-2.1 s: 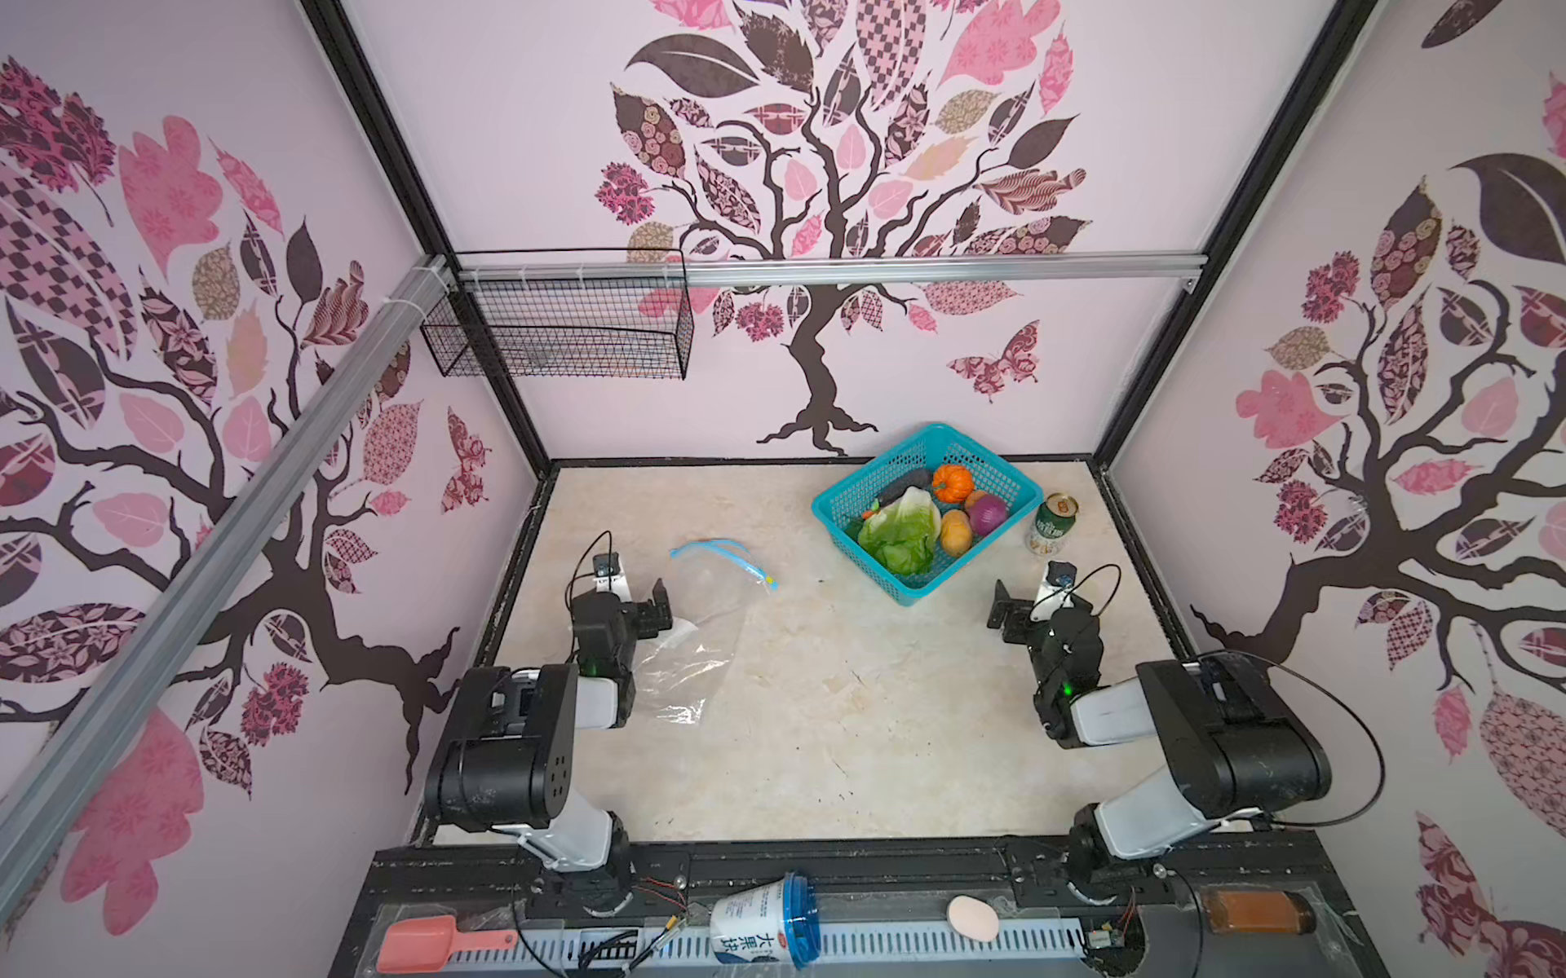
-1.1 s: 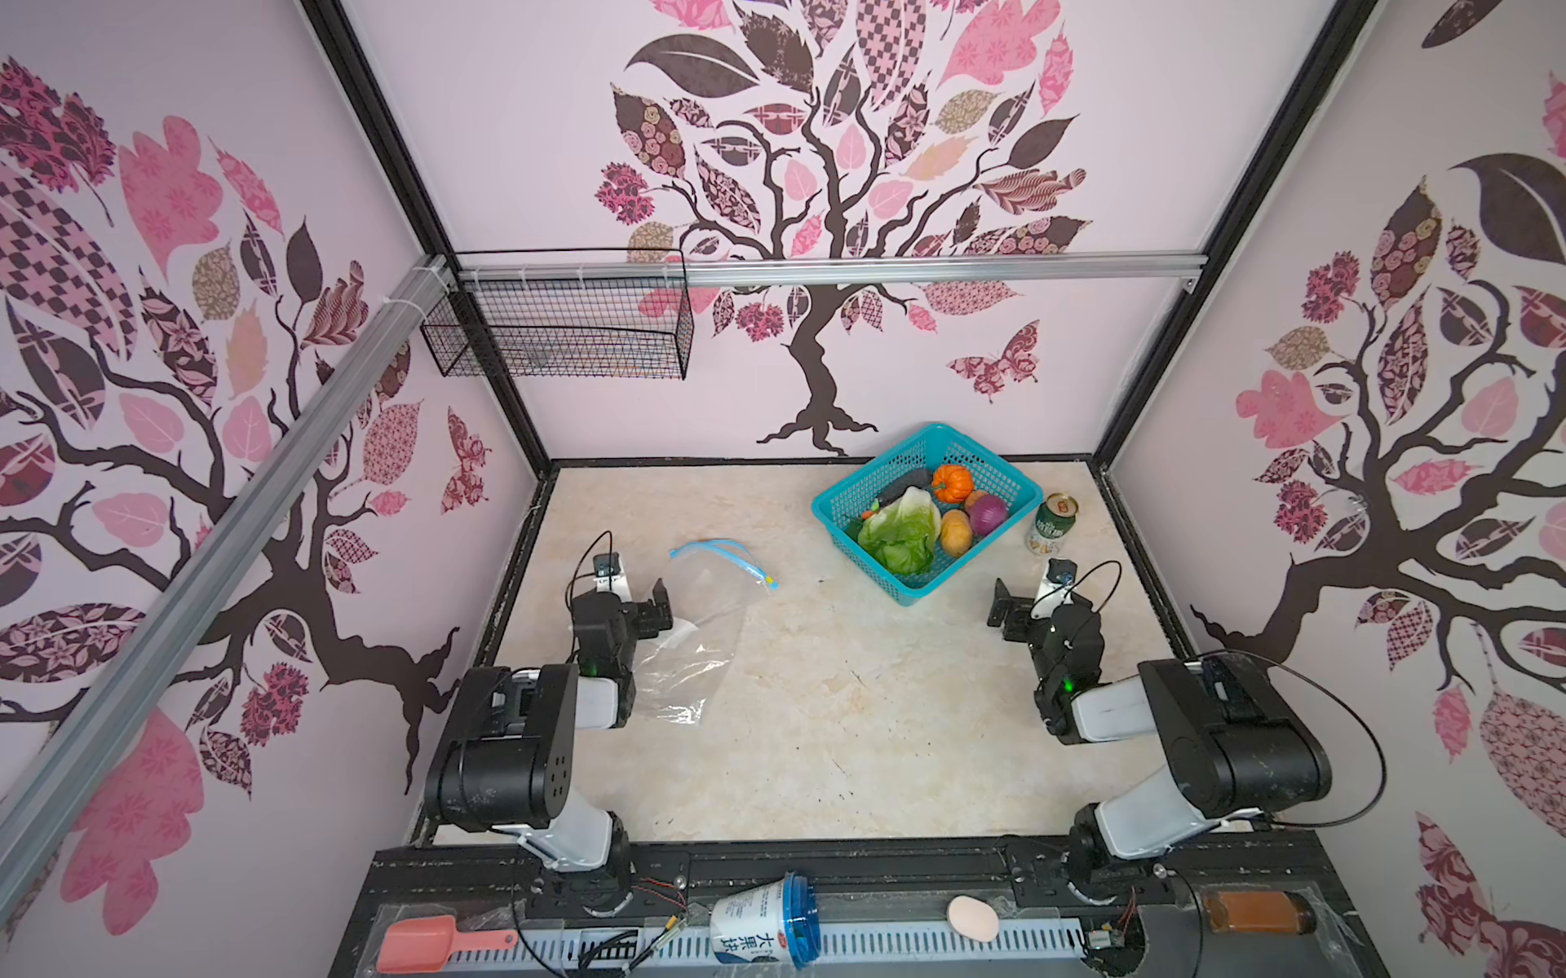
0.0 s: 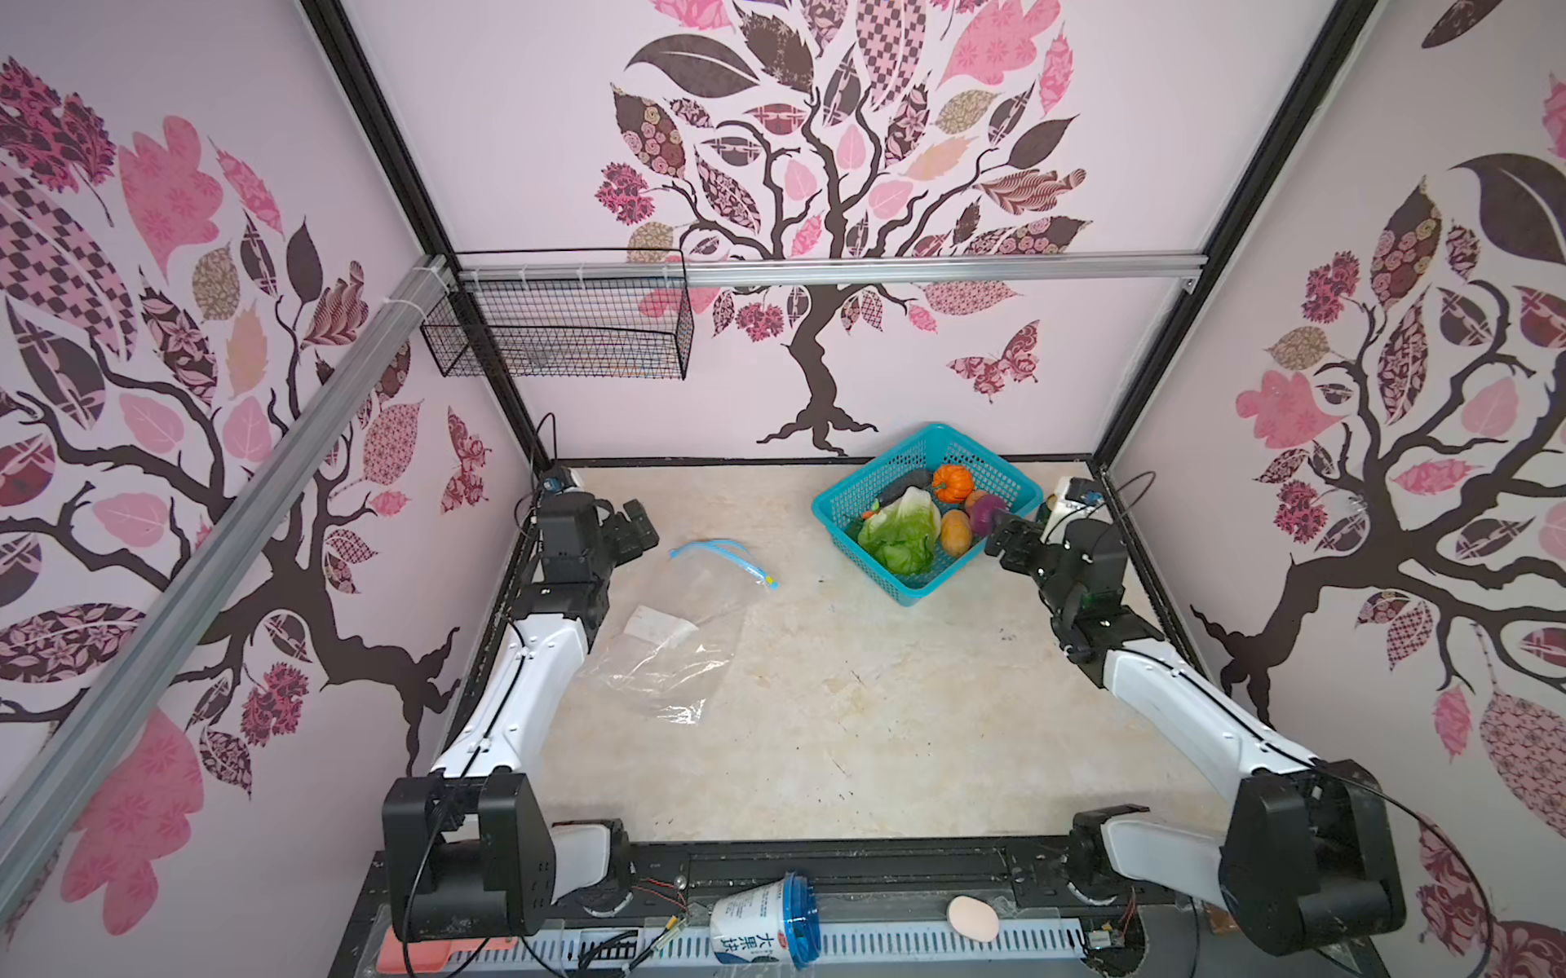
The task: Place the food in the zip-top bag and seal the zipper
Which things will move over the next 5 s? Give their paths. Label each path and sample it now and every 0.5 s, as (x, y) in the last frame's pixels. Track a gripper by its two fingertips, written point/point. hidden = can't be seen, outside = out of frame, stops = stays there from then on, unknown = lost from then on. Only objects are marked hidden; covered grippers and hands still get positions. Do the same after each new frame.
clear zip-top bag with blue zipper: (683, 628) (683, 628) (683, 628) (685, 623) (687, 626) (690, 624) (727, 539) (748, 530) (753, 577) (740, 582) (733, 573)
robot's left gripper: (586, 533)/(641, 508) (602, 554)/(650, 523) (613, 550)/(658, 518) (626, 559)/(668, 526) (671, 610)/(706, 573) (678, 623)/(713, 589) (632, 554)/(664, 517) (694, 529)/(712, 493) (734, 571)/(753, 533) (729, 560)/(750, 526) (741, 551)/(741, 550)
robot's right gripper: (989, 510)/(1036, 523) (806, 533)/(841, 520) (742, 599)/(776, 583) (730, 571)/(772, 549) (733, 586)/(767, 568) (744, 589)/(746, 588) (762, 511)/(764, 509) (794, 532)/(797, 530) (801, 555)/(804, 554) (783, 577)/(786, 575) (777, 592)/(797, 575)

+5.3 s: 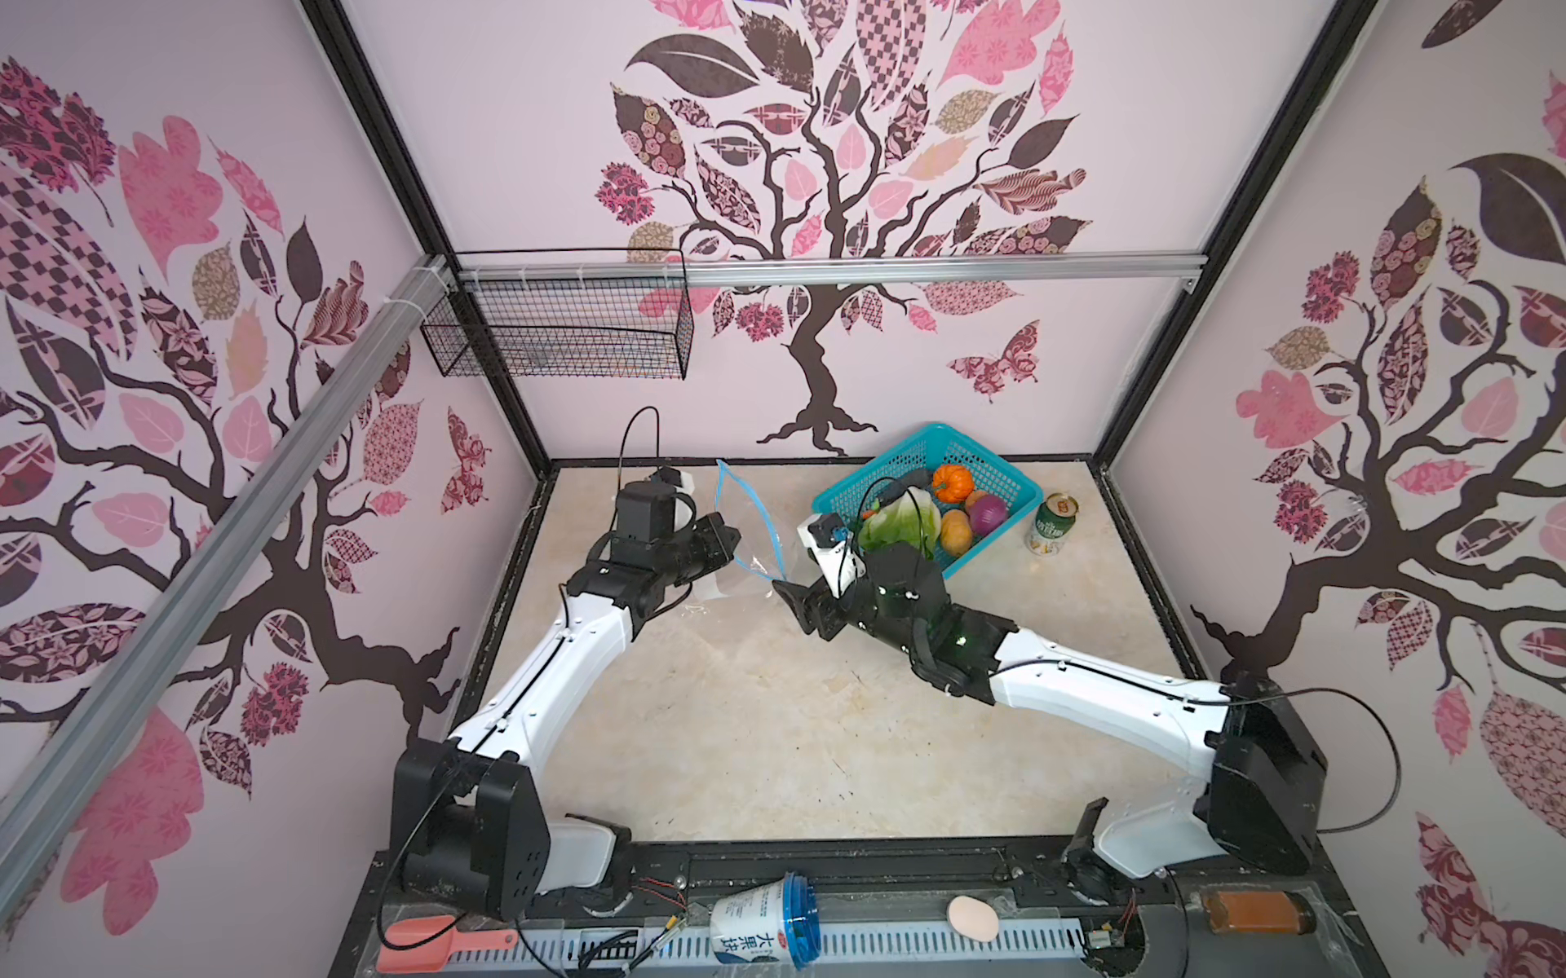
clear zip-top bag with blue zipper: (729, 567) (710, 587) (704, 593) (698, 598) (692, 604) (689, 601) (688, 599) (688, 599) (690, 599) (707, 599) (718, 601)
teal plastic basket: (927, 511) (927, 511) (927, 511) (927, 511) (927, 511) (927, 511) (928, 511) (942, 533) (942, 604) stops
small orange pumpkin: (952, 484) (952, 484) (952, 484) (952, 484) (952, 484) (952, 484) (951, 484) (952, 504) (949, 567) hidden hidden
purple onion: (986, 513) (986, 513) (986, 513) (986, 513) (986, 513) (986, 513) (986, 511) (993, 528) (1006, 589) hidden hidden
green and white cabbage: (900, 531) (900, 531) (900, 531) (900, 531) (900, 531) (900, 531) (902, 532) (915, 557) (923, 628) stops
yellow potato: (954, 531) (954, 531) (954, 531) (954, 531) (954, 531) (954, 531) (955, 530) hidden hidden (974, 619) (974, 616)
dark eggplant: (903, 487) (903, 487) (903, 487) (903, 487) (903, 487) (903, 487) (903, 487) (910, 504) (910, 562) stops
orange carrot: (869, 511) hidden hidden hidden hidden hidden hidden hidden hidden (883, 606) (883, 606)
brown bread roll: (974, 499) (974, 499) (974, 499) (974, 499) (974, 499) (974, 499) (974, 498) (981, 516) (993, 575) hidden hidden
robot's left gripper: (737, 536)/(737, 535) (736, 554)/(737, 554) (721, 548)/(722, 548) (712, 555)/(713, 555) (713, 564)/(714, 564) (707, 558)/(708, 558) (705, 556)/(706, 556) (705, 556)/(705, 556) (707, 557)/(707, 557) (726, 564)/(727, 564) (741, 569)/(742, 569)
robot's right gripper: (773, 584)/(808, 554) (732, 536)/(779, 506) (776, 559)/(816, 545) (732, 618)/(766, 607) (769, 559)/(812, 541) (809, 527)/(837, 508) (830, 529)/(837, 522) (837, 570)/(843, 563) (840, 663)/(857, 643) (870, 576)/(925, 562) (938, 543)/(989, 551)

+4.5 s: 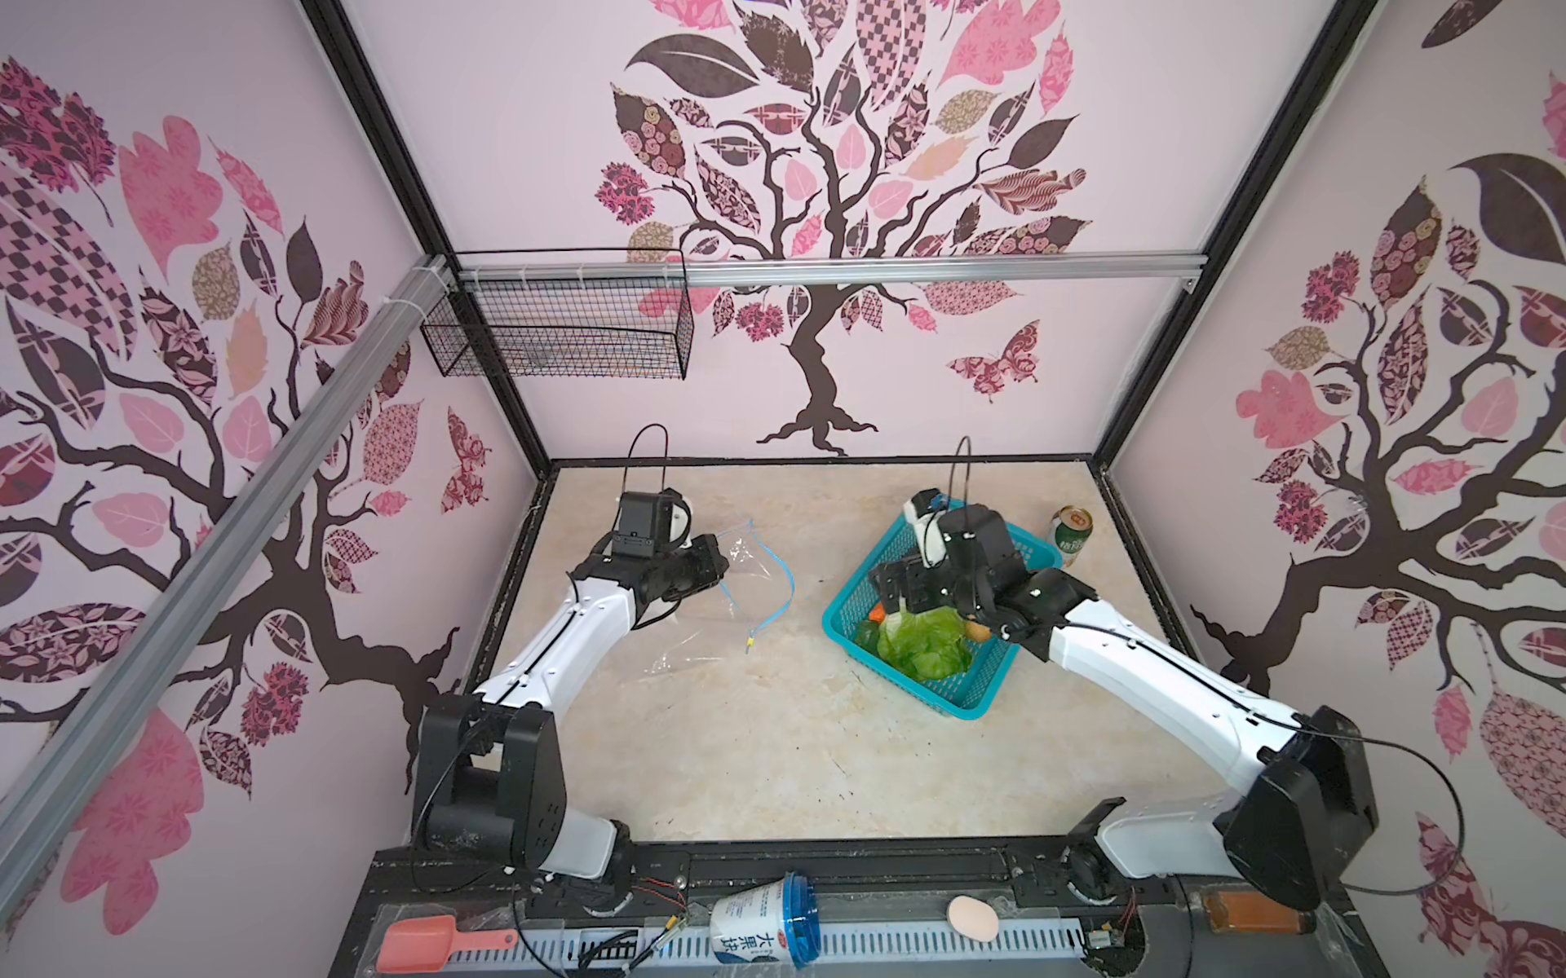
small orange pumpkin: hidden hidden (949, 570) (949, 570) (949, 570) (924, 570) (893, 570) (850, 570) (775, 575) (773, 587) (769, 598)
robot's right gripper: (870, 576)/(925, 562) (938, 543)/(989, 551) (931, 556)/(972, 568) (925, 552)/(972, 565) (928, 555)/(970, 566) (932, 558)/(974, 567) (938, 530)/(981, 537) (830, 564)/(863, 557) (760, 572)/(791, 559) (765, 592)/(801, 575) (750, 608)/(794, 583)

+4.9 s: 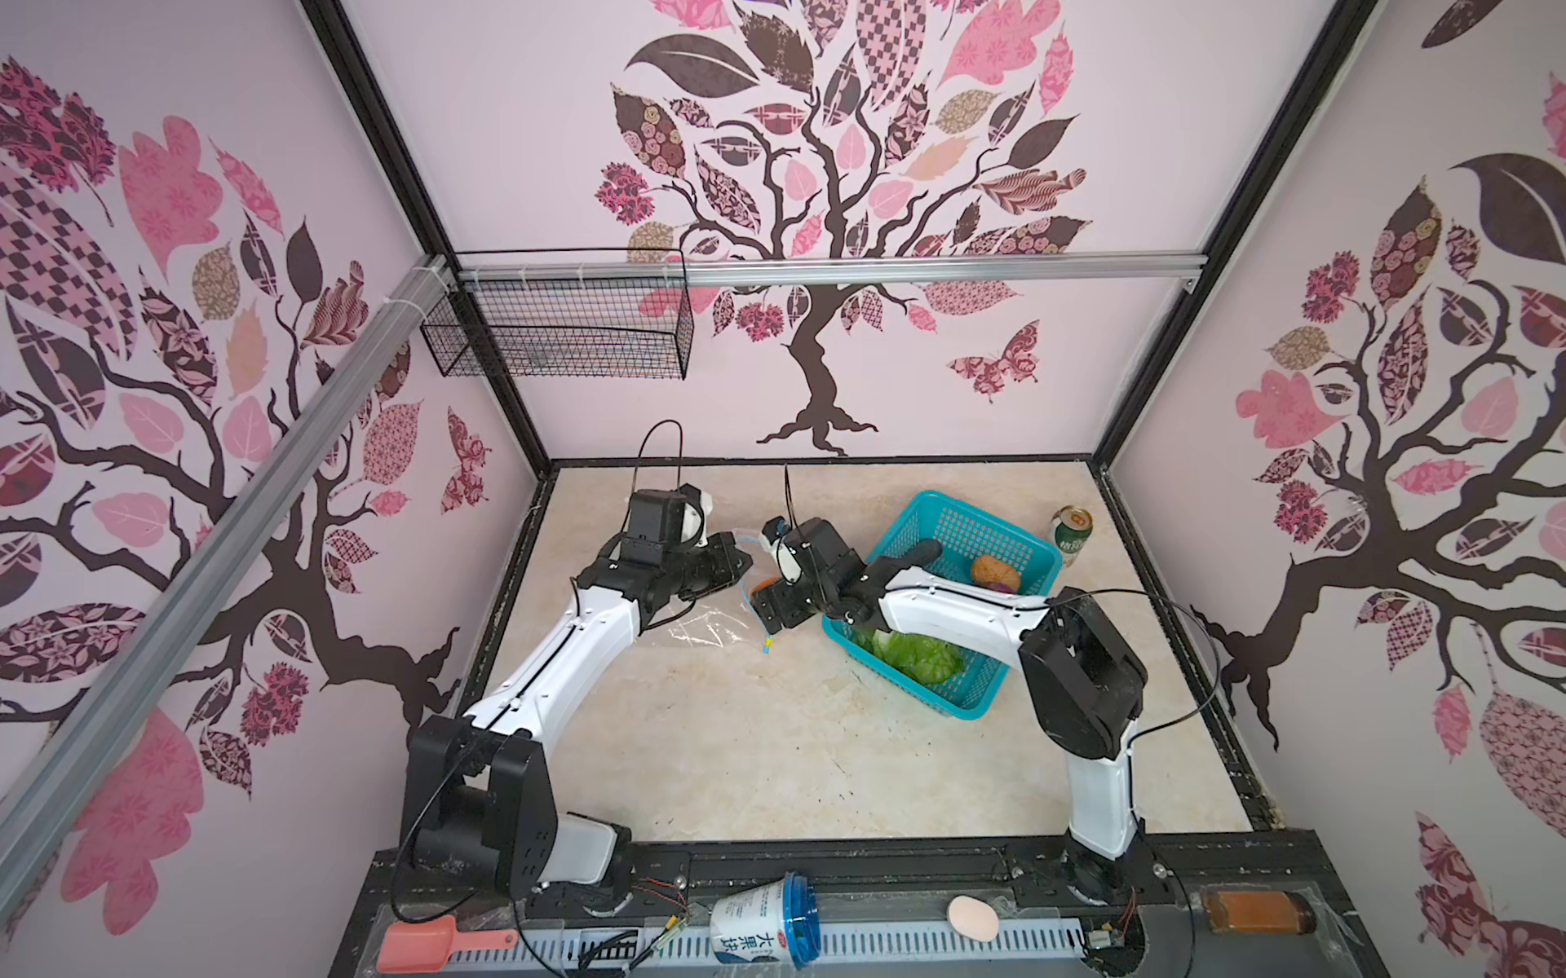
small orange pumpkin: (771, 597) (761, 603) (737, 604) (722, 596) stops
robot's right gripper: (751, 607)/(795, 582) (758, 592)/(805, 568) (855, 554)/(909, 547) (963, 567)/(1019, 572) (972, 597)/(1022, 597) (944, 582)/(991, 585) (959, 580)/(1008, 581) (971, 591)/(1019, 593) (964, 596)/(1005, 598) (974, 594)/(1004, 596) (975, 565)/(999, 567)

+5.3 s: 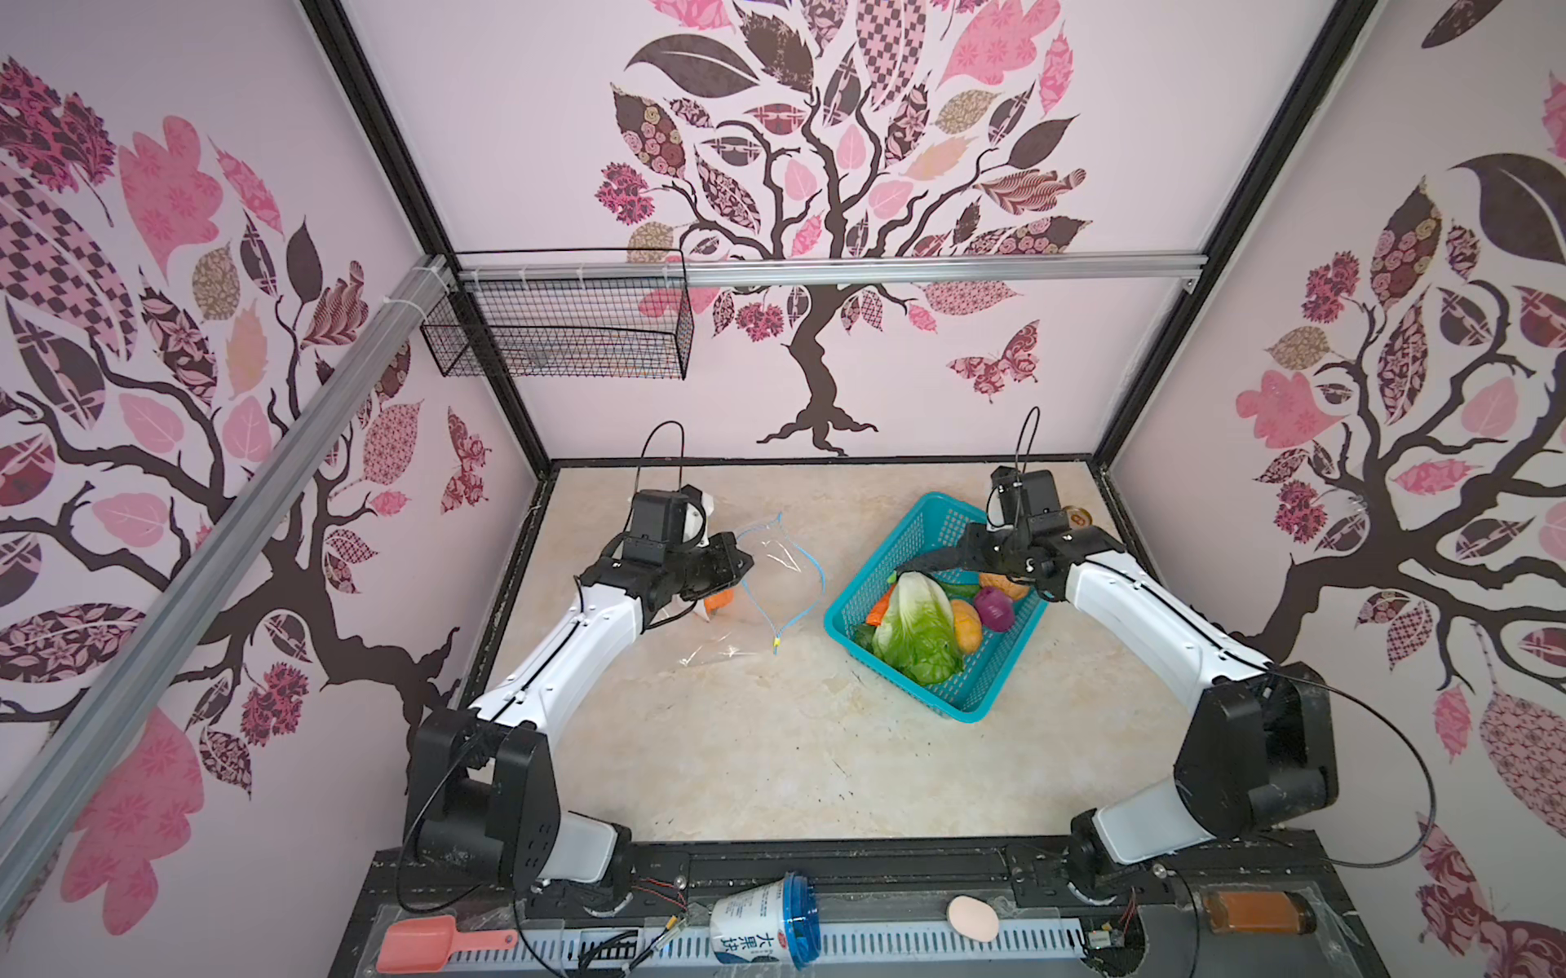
purple onion: (993, 609) (995, 611) (997, 612) (999, 616) (1001, 620) (995, 615) (982, 600) (962, 582) stops
robot's right gripper: (957, 546)/(979, 549) (968, 568)/(993, 571) (981, 602)/(1016, 603) (975, 605)/(1015, 604) (975, 611)/(1021, 608) (974, 610)/(1012, 609) (964, 589)/(1001, 590) (932, 559)/(966, 563) (931, 563)/(967, 568) (928, 568)/(969, 573) (932, 578)/(969, 580)

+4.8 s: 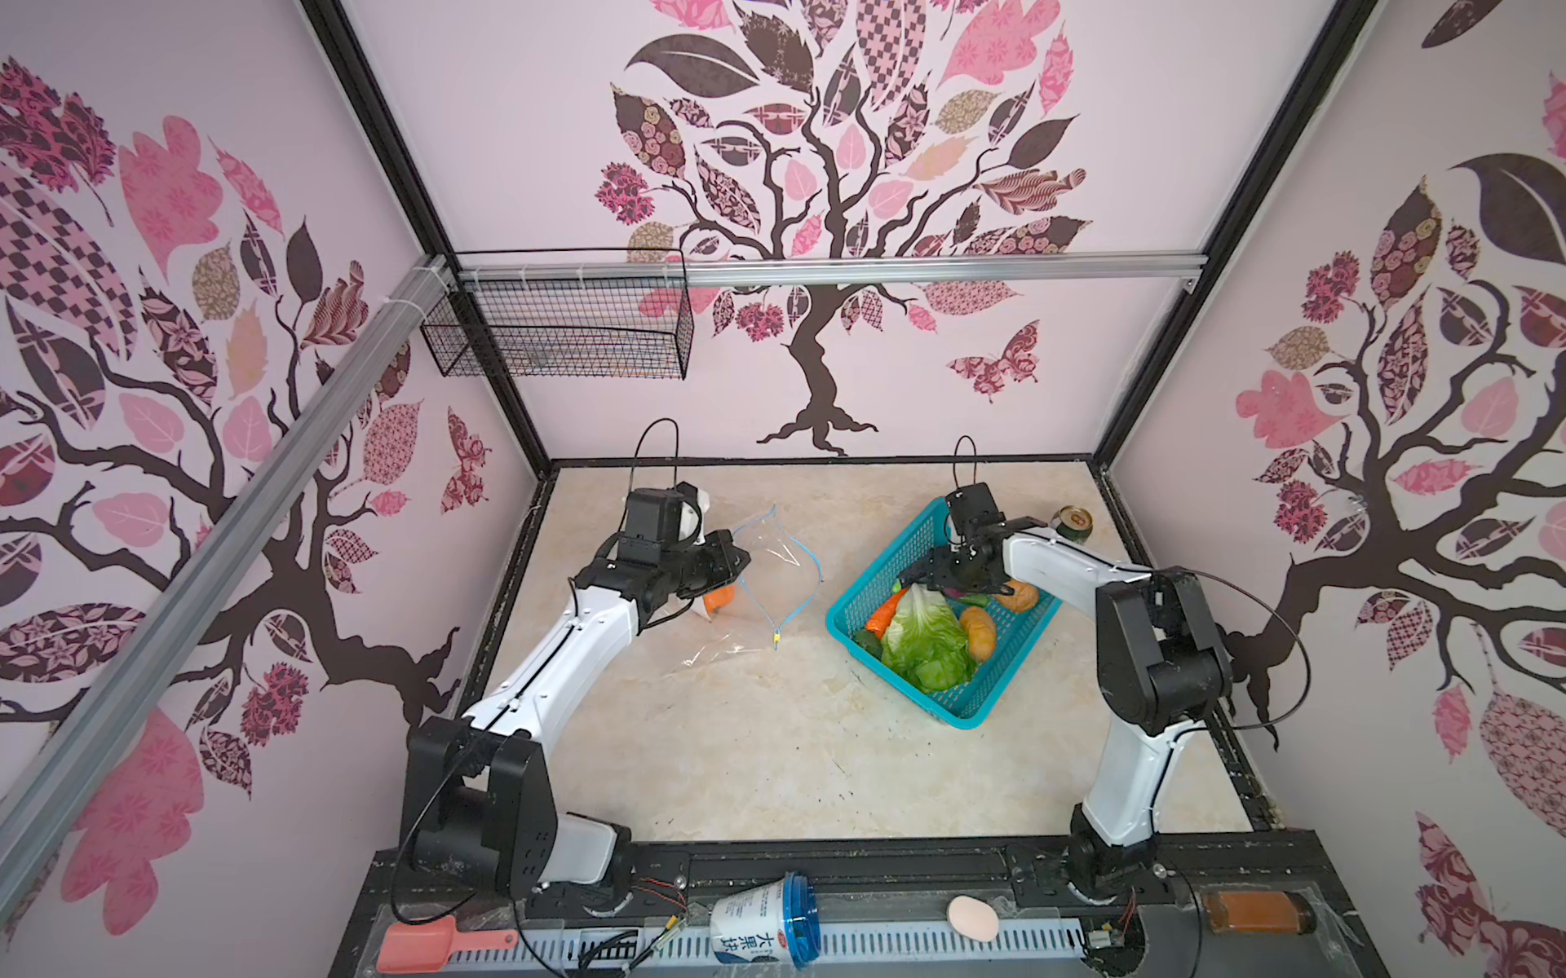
small orange pumpkin: (717, 592) (717, 592) (717, 592) (716, 592) (708, 596) (691, 604) stops
purple onion: (952, 579) (952, 577) (938, 536) (811, 542) (786, 573) (762, 595) (736, 601) stops
robot's right gripper: (929, 579)/(968, 581) (937, 575)/(974, 576) (918, 540)/(956, 539) (787, 554)/(819, 542) (765, 587)/(798, 576) (766, 604)/(801, 588) (761, 589)/(805, 572) (872, 543)/(917, 546) (934, 555)/(968, 572) (914, 555)/(943, 577) (913, 558)/(931, 574)

